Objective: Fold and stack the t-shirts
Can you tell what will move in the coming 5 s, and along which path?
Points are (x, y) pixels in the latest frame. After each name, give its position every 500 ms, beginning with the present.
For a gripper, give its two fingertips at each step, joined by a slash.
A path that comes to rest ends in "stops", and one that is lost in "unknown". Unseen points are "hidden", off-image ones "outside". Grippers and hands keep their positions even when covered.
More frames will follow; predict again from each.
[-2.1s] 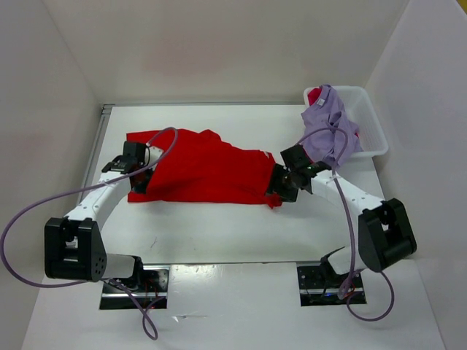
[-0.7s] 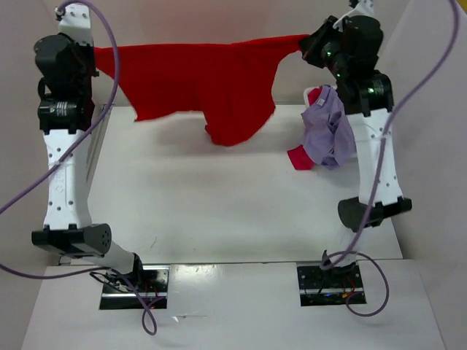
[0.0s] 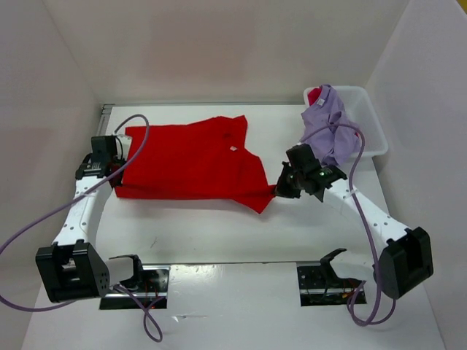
red t-shirt: (193, 162) (174, 82) (201, 103) (201, 143) (193, 152) (186, 110) (190, 159) (188, 178) (187, 175) stops
left gripper: (115, 187)/(117, 187) (72, 41)/(75, 43) (91, 101)/(94, 103) (112, 144)/(114, 145) (108, 149)/(111, 150) (80, 100)/(83, 102) (108, 182)/(111, 183) (113, 215)/(116, 216) (115, 206)/(118, 207) (114, 201)/(120, 201) (103, 200)/(115, 200)
right gripper: (275, 190)/(277, 194) (294, 33)/(296, 37) (298, 103)/(300, 107) (280, 135)/(282, 138) (282, 117)/(283, 121) (289, 90)/(290, 94) (277, 193)/(277, 197) (260, 205)/(263, 207) (246, 179)/(250, 180) (243, 165)/(249, 167) (240, 159)/(256, 162)

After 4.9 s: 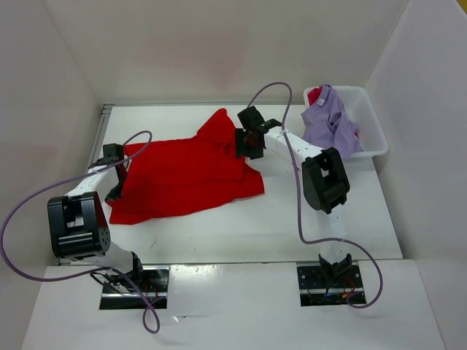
red t-shirt: (186, 173) (184, 173) (187, 175) (194, 178) stops
left gripper: (106, 201)/(117, 199) (100, 204)/(113, 208) (106, 212)/(117, 216) (110, 208)/(116, 210) (102, 191)/(117, 196) (111, 204)/(118, 211) (111, 202)/(120, 212) (114, 194)/(121, 200) (114, 194)/(124, 202) (106, 208)/(121, 219) (114, 217)/(119, 219)
right gripper: (237, 157)/(253, 159) (252, 170)/(265, 174) (266, 186)/(271, 190) (277, 200)/(281, 205) (279, 205)/(293, 217) (268, 206)/(284, 216) (266, 207)/(282, 215) (267, 211)/(282, 219) (268, 209)/(284, 219) (273, 204)/(289, 217) (277, 211)/(280, 214)

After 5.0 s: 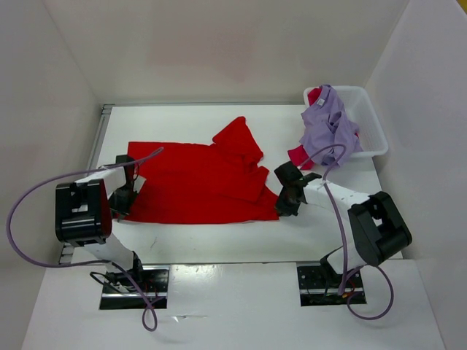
red t-shirt: (197, 179) (192, 187) stops
left gripper: (115, 217)/(119, 219) (107, 223)/(115, 225) (108, 193)/(120, 197) (111, 160)/(125, 165) (109, 153)/(126, 156) (108, 149)/(126, 151) (106, 152)/(130, 149) (106, 145)/(129, 144) (107, 149)/(130, 148) (115, 151)/(137, 152) (188, 177)/(213, 169)
right gripper: (277, 211)/(279, 214) (277, 217)/(283, 223) (255, 174)/(266, 178) (230, 125)/(246, 128) (231, 122)/(244, 125) (237, 126)/(244, 129) (237, 128)/(242, 131) (235, 127)/(240, 130) (233, 127)/(242, 129) (233, 129)/(250, 132) (259, 169)/(277, 172)

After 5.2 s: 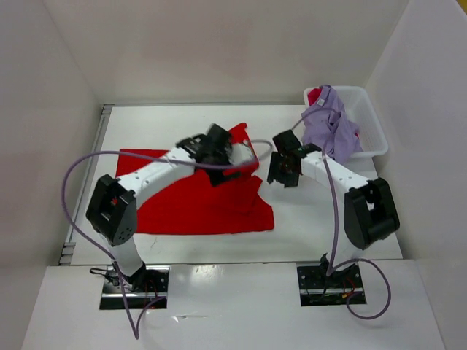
left gripper: (214, 185)/(239, 174) (234, 220)/(254, 218) (236, 222)/(253, 219) (238, 219)/(253, 216) (241, 217)/(256, 213) (237, 220)/(250, 218) (236, 216)/(242, 215) (231, 207)/(236, 207) (230, 205)/(238, 203) (230, 204)/(238, 203) (228, 201)/(233, 202)
right gripper: (269, 182)/(286, 187) (284, 188)/(300, 200) (291, 184)/(305, 196) (292, 183)/(307, 195) (291, 182)/(307, 195) (290, 183)/(305, 195) (289, 184)/(305, 195) (289, 186)/(302, 197) (289, 187)/(300, 198) (286, 188)/(298, 199) (282, 190)/(295, 200)

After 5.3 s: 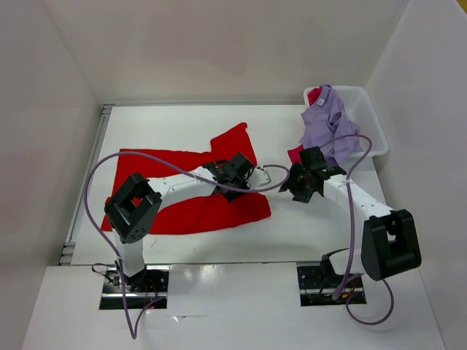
red t-shirt: (189, 185) (189, 185) (189, 185) (190, 186) (197, 188) stops
left gripper: (227, 200)/(231, 201) (214, 185)/(217, 187) (202, 174)/(207, 177) (195, 174)/(206, 181) (161, 160)/(177, 167) (124, 160)/(140, 163) (110, 156)/(131, 157) (102, 153)/(128, 151) (103, 154)/(130, 151) (104, 155)/(132, 150) (105, 155)/(134, 150)
right gripper: (279, 191)/(294, 201) (270, 196)/(284, 204) (263, 200)/(275, 206) (269, 202)/(273, 205) (279, 210)/(282, 214) (272, 201)/(285, 212) (256, 157)/(272, 165) (242, 121)/(259, 125) (240, 122)/(252, 126) (238, 123)/(245, 126) (236, 125)/(241, 127)

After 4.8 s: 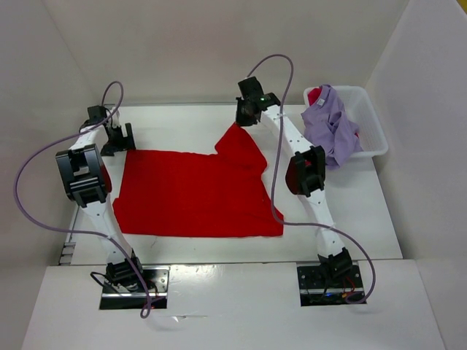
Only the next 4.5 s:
red t-shirt: (198, 190) (198, 190) (198, 192) (196, 195) (196, 201) (197, 203) (197, 203) (195, 202) (195, 205) (196, 209)
left gripper: (104, 155)/(133, 149) (109, 153)/(135, 150) (125, 152)/(131, 152) (124, 155)/(129, 154) (121, 175)/(124, 175) (121, 174)/(124, 175) (121, 170)/(124, 171) (118, 161)/(122, 162) (119, 169)/(123, 169) (121, 182)/(126, 183)
right gripper: (236, 123)/(241, 126) (236, 128)/(241, 131) (243, 146)/(247, 149) (251, 156)/(255, 158) (260, 169)/(263, 171) (257, 181)/(260, 184) (255, 190)/(258, 193) (256, 189)/(259, 191) (257, 203)/(261, 205) (259, 220)/(263, 222)

